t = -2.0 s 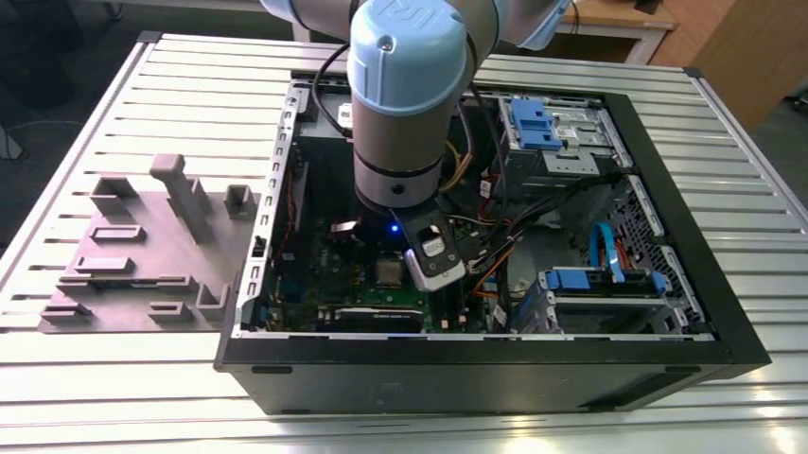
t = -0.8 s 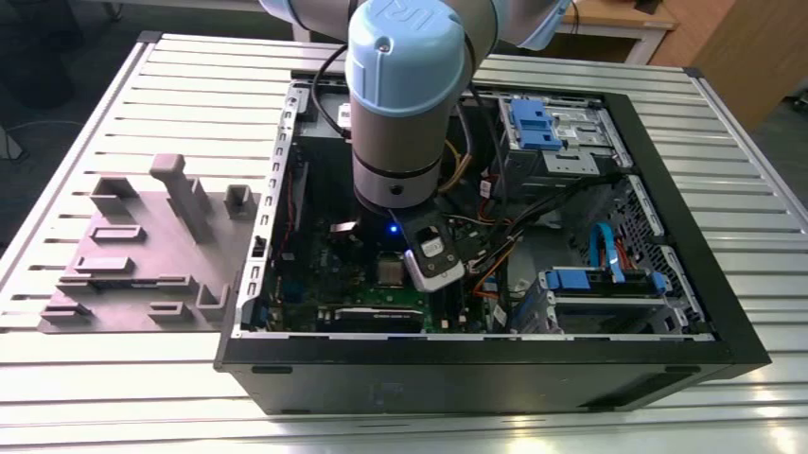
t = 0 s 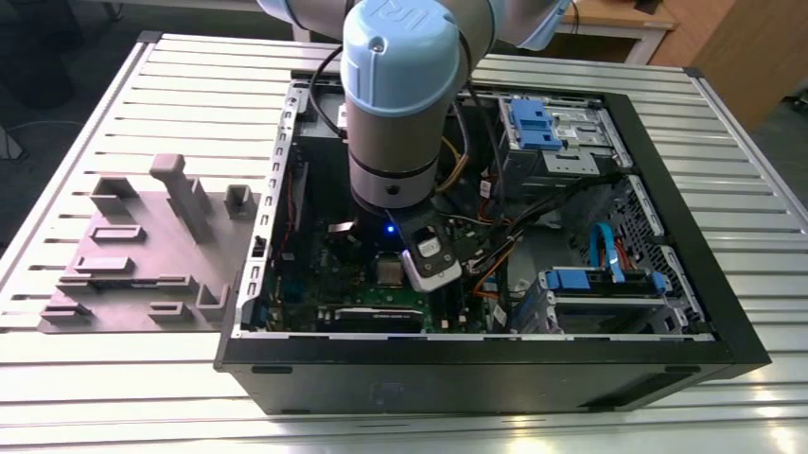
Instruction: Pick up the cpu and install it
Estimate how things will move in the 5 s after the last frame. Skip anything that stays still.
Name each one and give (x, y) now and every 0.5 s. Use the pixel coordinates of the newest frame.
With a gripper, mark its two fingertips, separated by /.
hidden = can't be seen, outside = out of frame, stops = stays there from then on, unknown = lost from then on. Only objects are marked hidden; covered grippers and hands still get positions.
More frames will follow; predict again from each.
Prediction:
gripper: (411, 283)/(376, 282) (411, 281)/(375, 281) (411, 280)/(375, 279) (411, 278)/(376, 278) (411, 278)/(376, 278) (405, 279)/(382, 279) (396, 279)/(391, 279) stops

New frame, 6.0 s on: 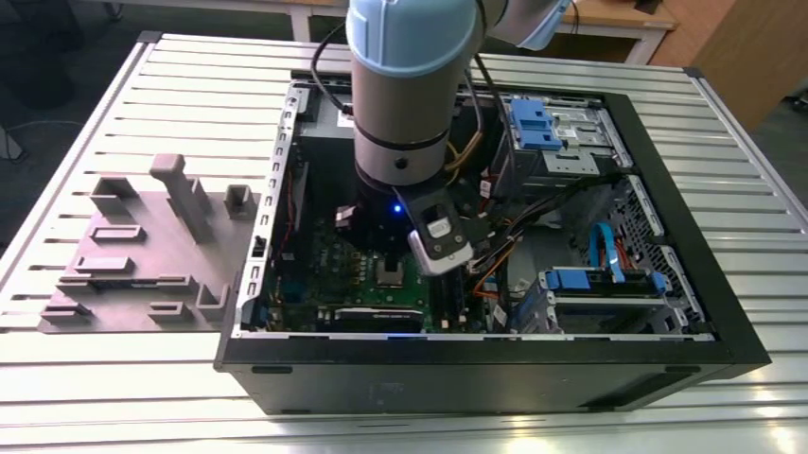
gripper: (398, 271)/(397, 271) (398, 268)/(398, 268) (398, 268)/(398, 268) (398, 268)/(398, 268) (400, 268)/(400, 268) (403, 266)/(403, 266) (407, 264)/(407, 264) (411, 263)/(411, 263) stops

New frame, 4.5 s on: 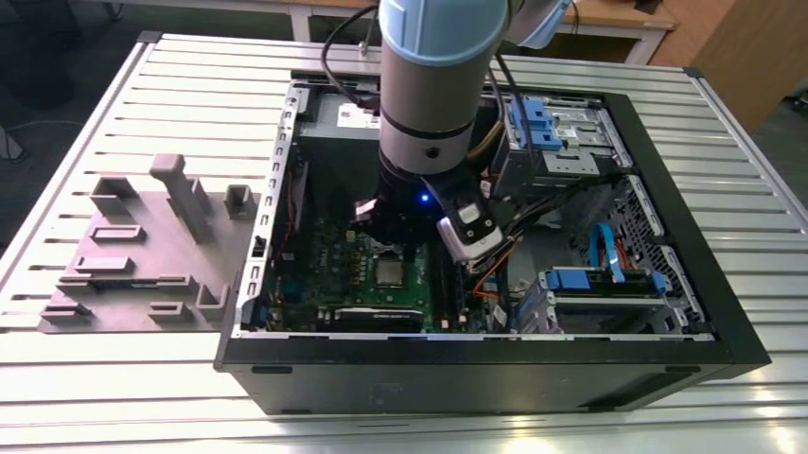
gripper: (414, 261)/(414, 261) (414, 260)/(414, 260) (414, 258)/(414, 258) (414, 249)/(414, 249) (420, 247)/(420, 247) (422, 245)/(422, 245) (423, 244)/(423, 244) (424, 242)/(424, 242) (424, 237)/(424, 237) stops

